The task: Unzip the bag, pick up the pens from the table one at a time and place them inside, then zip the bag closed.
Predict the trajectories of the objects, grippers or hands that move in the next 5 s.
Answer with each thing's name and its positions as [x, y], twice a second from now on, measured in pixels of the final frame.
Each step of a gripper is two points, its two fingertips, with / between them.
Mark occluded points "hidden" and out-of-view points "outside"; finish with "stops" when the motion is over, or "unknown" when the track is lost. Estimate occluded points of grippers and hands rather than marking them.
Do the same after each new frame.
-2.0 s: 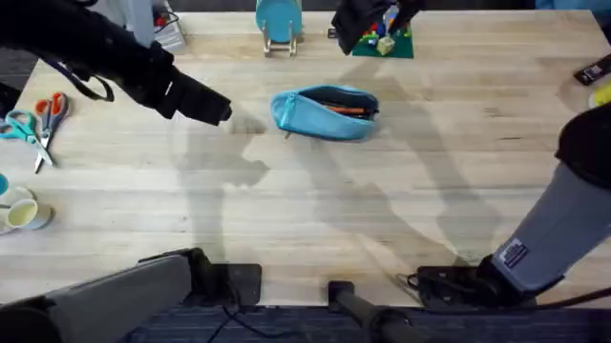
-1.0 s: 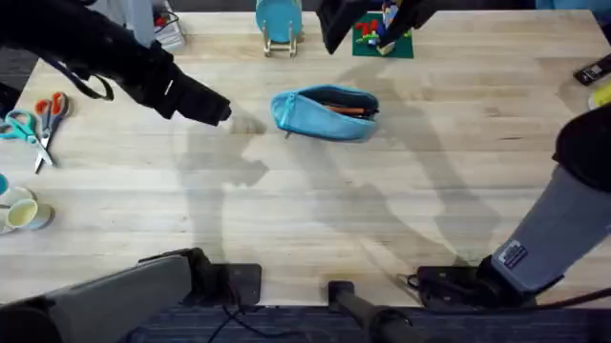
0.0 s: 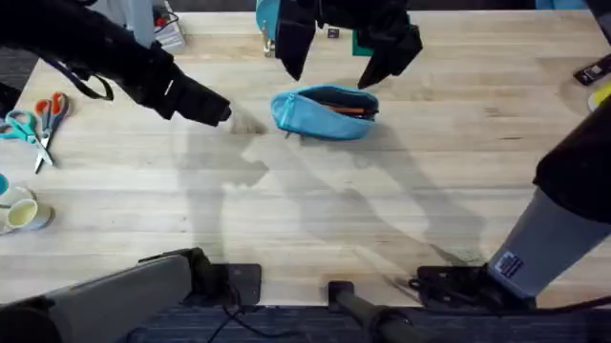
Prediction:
robot's right gripper: [301, 73]/[359, 82] [298, 74]/[356, 86] [286, 88]/[340, 97] [279, 97]/[330, 106] [276, 101]/[325, 109] [271, 95]/[319, 106] [267, 90]/[314, 103] [266, 96]/[310, 108] [265, 101]/[308, 113] [264, 105]/[307, 118] [264, 108]/[308, 118]

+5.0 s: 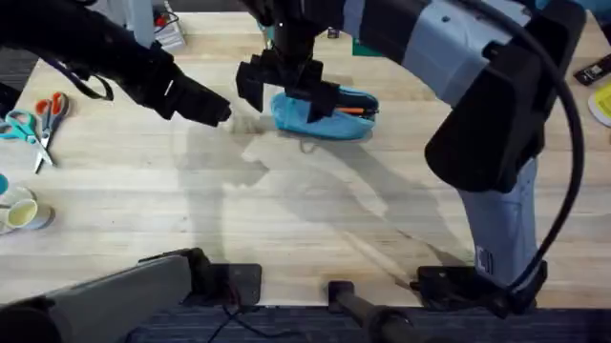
robot's left gripper: [192, 83]/[227, 109] [192, 83]/[227, 109] [192, 83]/[227, 109] [192, 83]/[227, 109] [192, 83]/[227, 109] [192, 83]/[227, 109] [192, 83]/[227, 109] [192, 82]/[227, 109] [192, 78]/[226, 106] [205, 87]/[233, 110] [219, 87]/[237, 110]
robot's right gripper: [264, 108]/[308, 118] [266, 97]/[309, 109] [271, 100]/[306, 109] [280, 102]/[297, 106] [290, 110]/[290, 110] [294, 111]/[295, 111] [297, 102]/[297, 102] stops

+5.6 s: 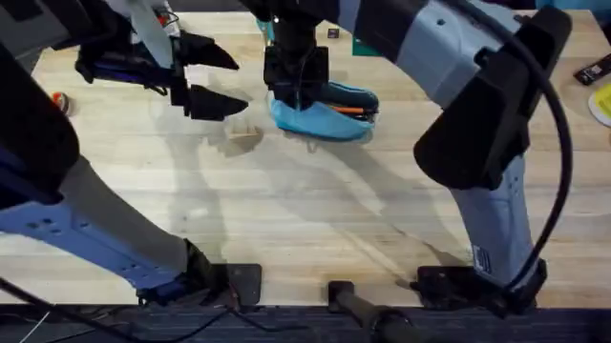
robot's left gripper: [238, 67]/[246, 99] [246, 61]/[254, 93] [272, 68]/[277, 100] [283, 74]/[285, 106] [284, 77]/[286, 108] [284, 89]/[285, 95] [285, 92]/[285, 92] stops
robot's right gripper: [300, 104]/[300, 104] [300, 104]/[300, 104] [300, 104]/[300, 104] [300, 104]/[300, 104] [300, 104]/[300, 104] [300, 103]/[300, 103] [302, 104]/[302, 104] [313, 104]/[313, 104] [329, 105]/[329, 105] [336, 103]/[336, 103] [351, 94]/[351, 94]

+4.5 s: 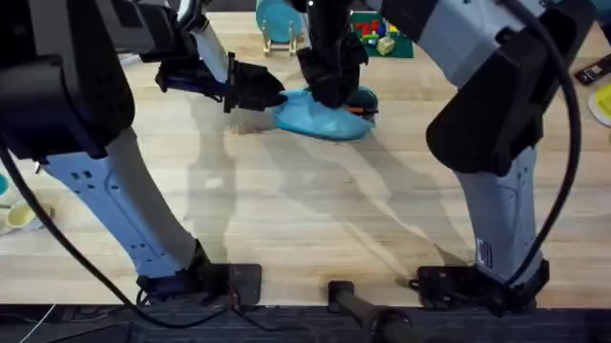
robot's right gripper: [336, 103]/[336, 103] [351, 94]/[351, 94] [351, 94]/[351, 94] [354, 81]/[355, 81] [338, 58]/[395, 47] [365, 22]/[428, 25] [362, 50]/[421, 56] [367, 70]/[414, 88] [341, 76]/[368, 104] [337, 67]/[362, 92] [322, 74]/[349, 89]

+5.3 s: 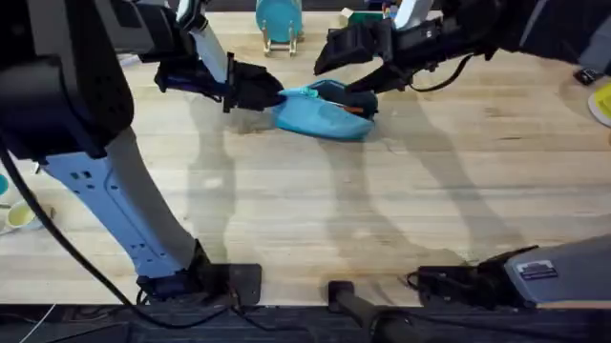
robot's right gripper: [319, 69]/[346, 86] [307, 73]/[336, 89] [300, 72]/[332, 89] [294, 66]/[325, 90] [282, 71]/[314, 94] [268, 50]/[297, 76] [276, 34]/[303, 63] [278, 26]/[305, 55] [299, 42]/[329, 63] [347, 55]/[388, 47] [353, 56]/[396, 32]

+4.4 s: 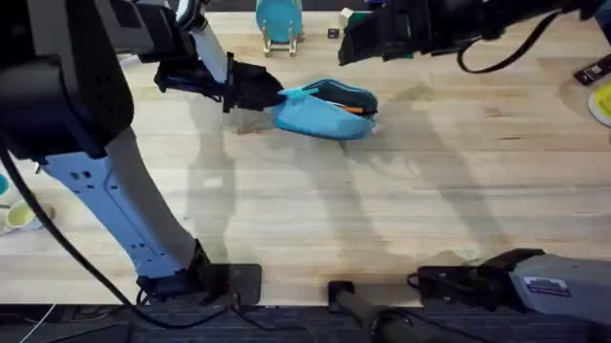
robot's right gripper: [343, 57]/[382, 55] [354, 53]/[398, 33] [330, 77]/[360, 32] [308, 85]/[325, 25] [308, 100]/[314, 38] [301, 109]/[304, 53] [294, 114]/[294, 62] [297, 116]/[296, 68] [295, 118]/[295, 72] stops

